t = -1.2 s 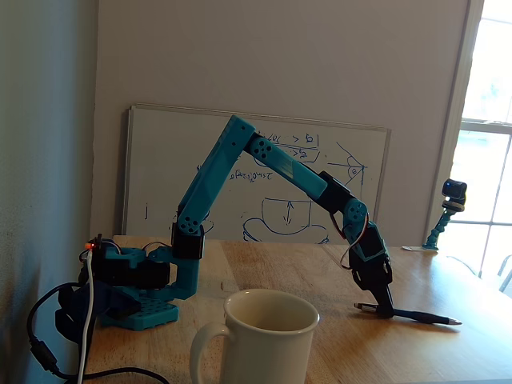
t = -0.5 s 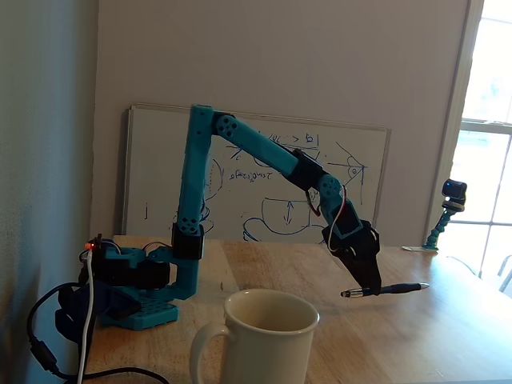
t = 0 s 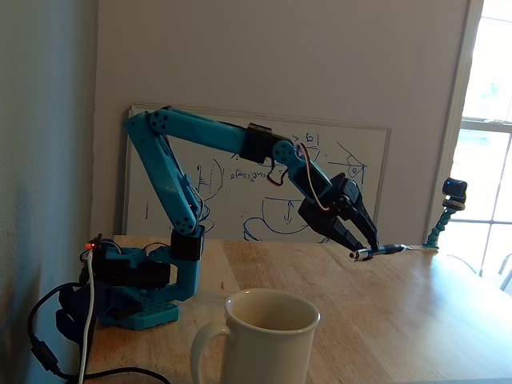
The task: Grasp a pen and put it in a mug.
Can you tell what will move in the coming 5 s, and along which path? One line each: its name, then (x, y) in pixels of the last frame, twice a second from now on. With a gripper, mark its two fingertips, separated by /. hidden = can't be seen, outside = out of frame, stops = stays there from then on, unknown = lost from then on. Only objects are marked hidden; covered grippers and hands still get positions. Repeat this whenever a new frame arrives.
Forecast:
blue and black pen: (379, 251) (378, 204) (365, 180) (351, 183) (326, 187) (299, 223) (275, 266) (272, 313) (277, 336) stops
black robot gripper: (366, 254)/(376, 250) (365, 208)/(375, 199) (357, 180)/(361, 168) (343, 166)/(345, 160) (318, 162)/(323, 159) (295, 198)/(301, 194) (275, 240)/(284, 237) (267, 253)/(288, 251) (289, 242)/(314, 228) (293, 244)/(312, 226) (276, 262)/(289, 250)

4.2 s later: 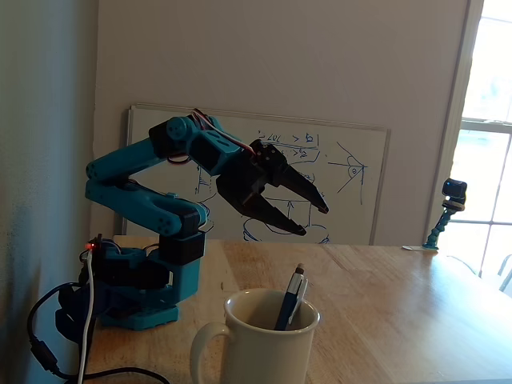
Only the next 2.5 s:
black robot gripper: (304, 234)/(326, 212) (286, 251)/(303, 236) (269, 269)/(280, 259) (252, 289)/(259, 286) stops

